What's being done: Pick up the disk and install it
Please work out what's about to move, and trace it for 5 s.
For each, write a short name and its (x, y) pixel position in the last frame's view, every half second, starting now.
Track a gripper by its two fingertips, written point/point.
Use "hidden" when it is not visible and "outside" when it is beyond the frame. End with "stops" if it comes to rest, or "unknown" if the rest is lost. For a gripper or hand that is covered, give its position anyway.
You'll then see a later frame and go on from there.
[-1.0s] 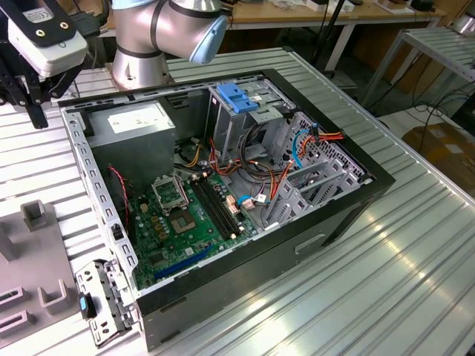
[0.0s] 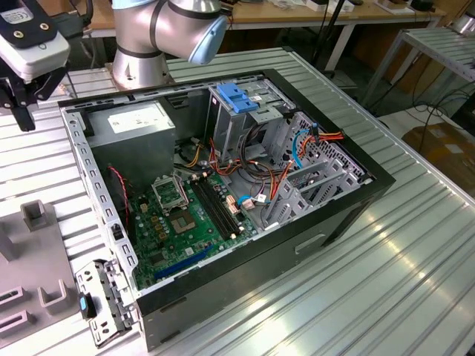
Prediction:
gripper: (33, 131)/(32, 131) (25, 132)/(25, 132) outside outside outside outside outside outside outside outside outside

